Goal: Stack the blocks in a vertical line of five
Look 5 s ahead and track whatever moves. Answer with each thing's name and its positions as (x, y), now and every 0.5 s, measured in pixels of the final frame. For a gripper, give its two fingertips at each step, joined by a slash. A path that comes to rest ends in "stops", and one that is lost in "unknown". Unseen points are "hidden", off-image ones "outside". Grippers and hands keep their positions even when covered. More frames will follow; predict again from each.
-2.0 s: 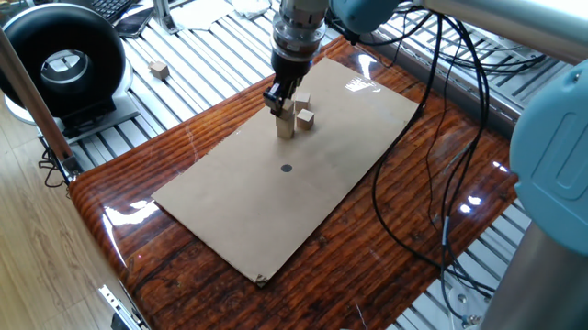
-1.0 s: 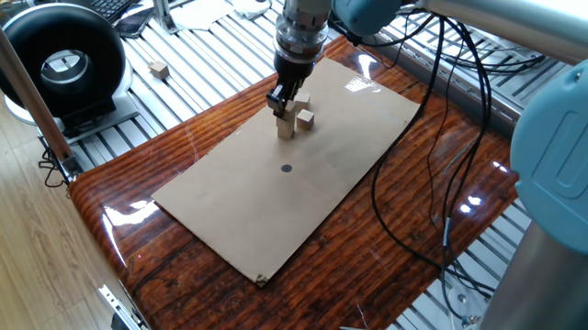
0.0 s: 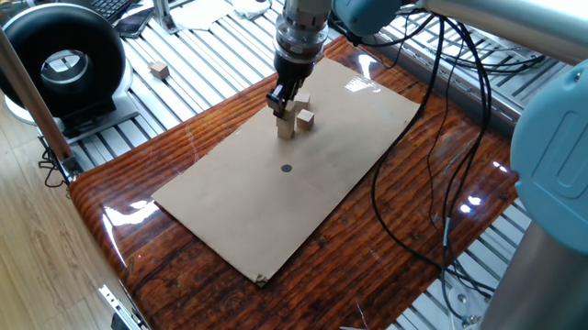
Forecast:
wooden cube: (287, 110) (275, 122) (252, 148) stops
gripper: (272, 118)/(289, 95) (274, 116)/(288, 97) (274, 116)/(287, 98) (276, 117)/(288, 101) (282, 122)/(291, 109) (281, 125)/(291, 112) (271, 123)/(286, 104) (248, 124)/(265, 107) (240, 137)/(256, 126) (242, 144)/(253, 136) (242, 144)/(256, 134)

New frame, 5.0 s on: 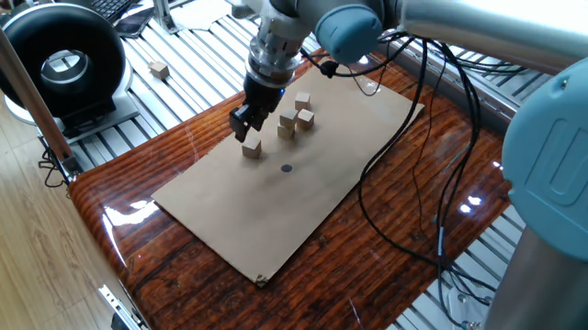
wooden cube: (252, 148) (249, 148) (249, 148) (253, 148) (253, 148) (253, 148) (253, 148) (280, 112) (286, 105) stops
gripper: (239, 139)/(257, 127) (242, 144)/(253, 137) (243, 142)/(257, 133) (242, 143)/(257, 132) (244, 148)/(254, 141) (254, 141)/(258, 138) (269, 116)/(273, 113) (281, 104)/(285, 100) stops

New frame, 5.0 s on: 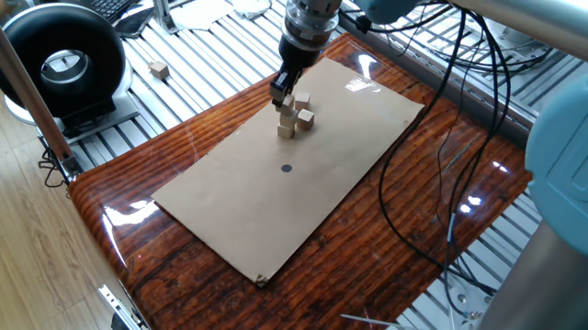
gripper: (279, 102)/(282, 98) (282, 103)/(285, 100) (283, 105)/(285, 101) (282, 106)/(286, 101) (279, 110)/(288, 98) (276, 111)/(288, 95) (278, 105)/(290, 89) (289, 89)/(298, 75) (309, 88)/(315, 71) (320, 103)/(326, 87) (327, 113)/(333, 101)

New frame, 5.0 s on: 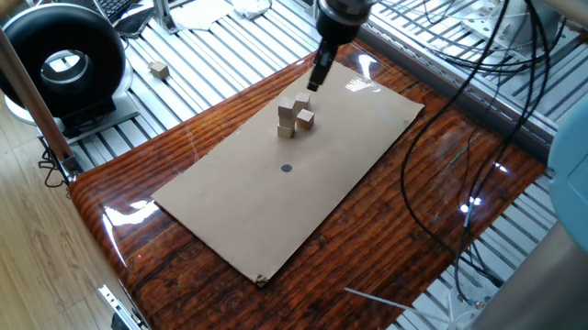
wooden cube: (305, 119) (305, 119) (305, 119) (305, 119) (305, 119) (305, 119) (305, 119) (305, 119) (314, 118) (335, 116) (335, 116)
gripper: (320, 100)/(326, 84) (325, 112)/(331, 100) (325, 119)/(334, 103) (315, 125)/(324, 110) (309, 127)/(317, 115) (307, 128)/(315, 116) (307, 128)/(314, 117) (305, 128)/(312, 118) (306, 126)/(311, 119) (321, 126)/(326, 120) (340, 120)/(342, 116)

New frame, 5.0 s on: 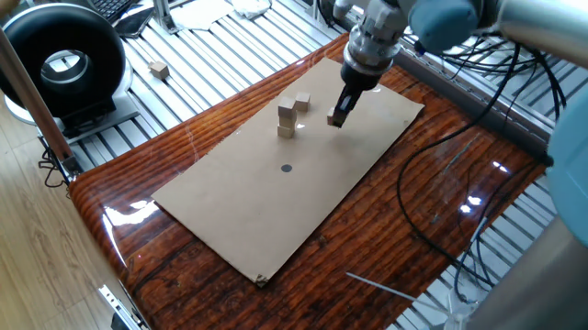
wooden cube: (335, 116) (332, 115) (313, 106) (295, 98) (287, 95) stops
gripper: (336, 124)/(339, 120) (337, 113)/(339, 109) (316, 107)/(319, 103) (298, 103)/(302, 99) (288, 97)/(291, 93) (287, 97)/(290, 93) (290, 99)/(292, 95) (290, 100)/(292, 97) stops

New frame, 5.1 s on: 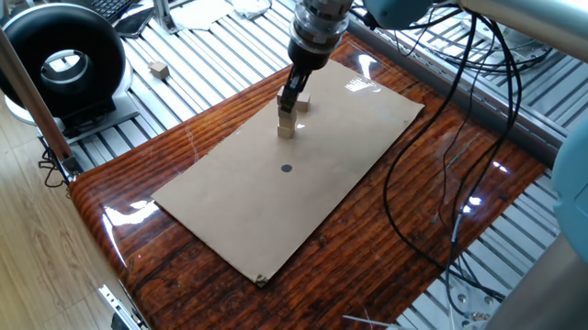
gripper: (285, 110)/(296, 90) (290, 110)/(301, 90) (309, 111)/(317, 90) (320, 111)/(325, 88) (311, 110)/(314, 88) (301, 110)/(304, 88) (295, 110)/(297, 88) (293, 108)/(295, 91) (295, 105)/(297, 95) (299, 104)/(300, 95) (313, 108)/(314, 100)

